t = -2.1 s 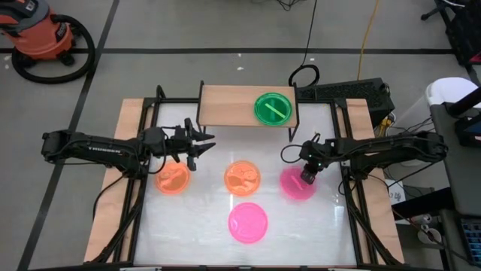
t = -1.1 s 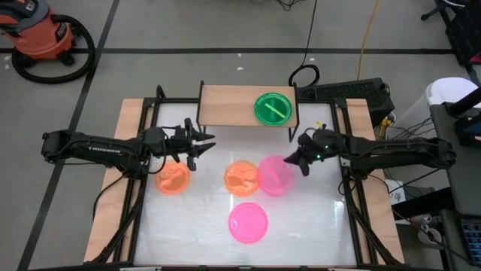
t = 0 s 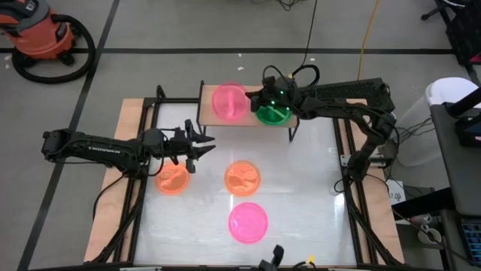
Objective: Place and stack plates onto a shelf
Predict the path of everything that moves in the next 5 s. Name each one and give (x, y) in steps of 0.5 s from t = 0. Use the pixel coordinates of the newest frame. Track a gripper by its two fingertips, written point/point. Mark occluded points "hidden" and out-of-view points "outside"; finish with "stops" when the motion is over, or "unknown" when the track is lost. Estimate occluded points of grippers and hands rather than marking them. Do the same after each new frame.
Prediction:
pink plastic plate: (230, 102) (229, 100) (229, 100) (231, 104) (234, 115) (234, 115) (234, 115) (233, 113) (233, 110) stops
robot's left gripper: (215, 139)/(216, 146) (215, 139)/(216, 146) (215, 139)/(216, 146) (215, 139)/(216, 146) (215, 139)/(216, 146) (220, 142)/(221, 149) (243, 146)/(244, 153) (238, 131)/(240, 137) (236, 128)/(239, 134) (233, 168)/(232, 174) (227, 189)/(225, 195)
robot's right gripper: (246, 94)/(246, 94) (245, 93)/(245, 93) (245, 91)/(245, 91) (244, 92)/(245, 92) (243, 92)/(244, 90) (249, 107)/(249, 103) (277, 122)/(277, 118) (287, 125)/(287, 122) (287, 126)/(287, 123) (284, 138)/(284, 136) (286, 146)/(286, 143)

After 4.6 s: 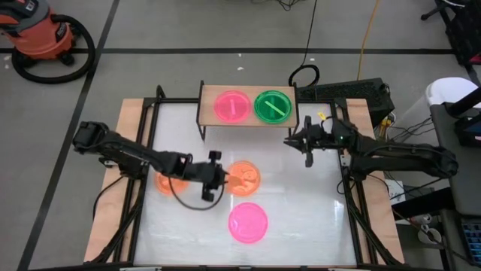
orange plastic plate: (242, 178) (242, 178) (243, 178) (240, 159) (235, 132) (233, 111) (233, 106) stops
robot's left gripper: (230, 174)/(229, 181) (227, 189)/(225, 195) (231, 185)/(229, 190) (231, 186)/(231, 187) (228, 161)/(228, 162) (226, 120)/(226, 120) (226, 116)/(226, 119) (227, 110)/(227, 118) (217, 104)/(222, 114) (211, 125)/(215, 135) (210, 130)/(214, 140)
robot's right gripper: (284, 141)/(284, 139) (286, 146)/(286, 144) (286, 146)/(286, 144) (286, 146)/(286, 144) (286, 146)/(286, 144) (286, 145)/(286, 143) (286, 146)/(286, 143) (286, 146)/(286, 143) (285, 145)/(285, 143) (283, 147)/(283, 145) (283, 154)/(283, 152)

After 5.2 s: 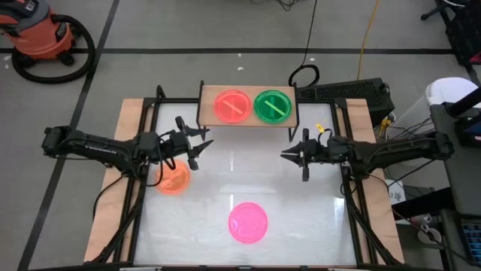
pink plastic plate: (248, 223) (248, 223) (248, 223) (248, 223) (248, 223) (252, 223) (256, 223) (256, 220) (252, 201) (245, 174) (243, 146)
robot's right gripper: (281, 155)/(281, 153) (271, 165)/(271, 163) (271, 197)/(270, 192) (260, 207)/(259, 198) (257, 210)/(257, 200) (257, 209)/(256, 201) (256, 205)/(256, 205) (254, 202)/(254, 202) (253, 182)/(253, 182) (249, 154)/(249, 154) (251, 125)/(251, 125)

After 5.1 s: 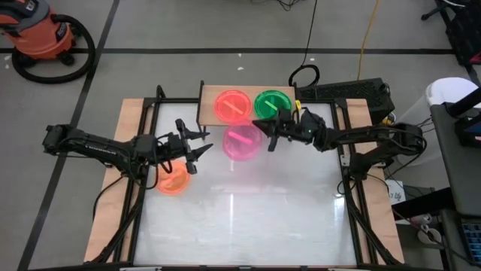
pink plastic plate: (243, 140) (234, 111) (232, 99) (232, 102) (232, 106) stops
robot's left gripper: (210, 133)/(213, 144) (194, 131)/(197, 141) (196, 132)/(199, 143) (196, 132)/(199, 142) (197, 133)/(200, 143) (207, 142)/(209, 152) (203, 156)/(204, 166) (190, 175)/(190, 183) (182, 184)/(185, 192) (176, 182)/(180, 190) (178, 188)/(178, 188)
robot's right gripper: (252, 122)/(252, 122) (250, 96)/(250, 96) (244, 83)/(244, 83) (242, 86)/(243, 85) (239, 93)/(241, 88) (259, 109)/(260, 102) (281, 132)/(280, 124) (283, 135)/(283, 128) (283, 136)/(283, 128) stops

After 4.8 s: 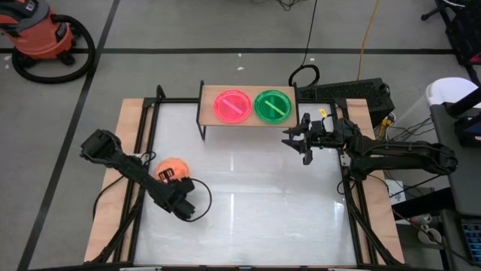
orange plastic plate: (172, 175) (189, 174) (206, 156) (224, 121) (234, 105) stops
robot's left gripper: (177, 185)/(179, 189) (191, 197)/(191, 197) (205, 179)/(205, 179) (219, 130)/(219, 130) (229, 115)/(229, 115) (230, 113)/(229, 119) (236, 117)/(236, 124) (240, 118)/(240, 125) (238, 117)/(238, 121) (210, 133)/(210, 133) (184, 147)/(184, 147)
robot's right gripper: (282, 139)/(282, 132) (282, 139)/(282, 132) (282, 139)/(282, 132) (282, 139)/(282, 132) (282, 140)/(282, 132) (282, 140)/(282, 132) (282, 140)/(282, 132) (283, 140)/(283, 133) (286, 140)/(286, 132) (308, 135)/(308, 134) (310, 142)/(310, 142)

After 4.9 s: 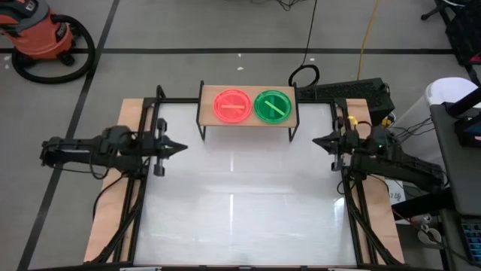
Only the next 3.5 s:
robot's left gripper: (189, 146)/(189, 146) (180, 151)/(180, 151) (184, 156)/(184, 156) (186, 158)/(186, 158) stops
robot's right gripper: (313, 139)/(313, 139) (305, 147)/(305, 147) (302, 150)/(302, 150) stops

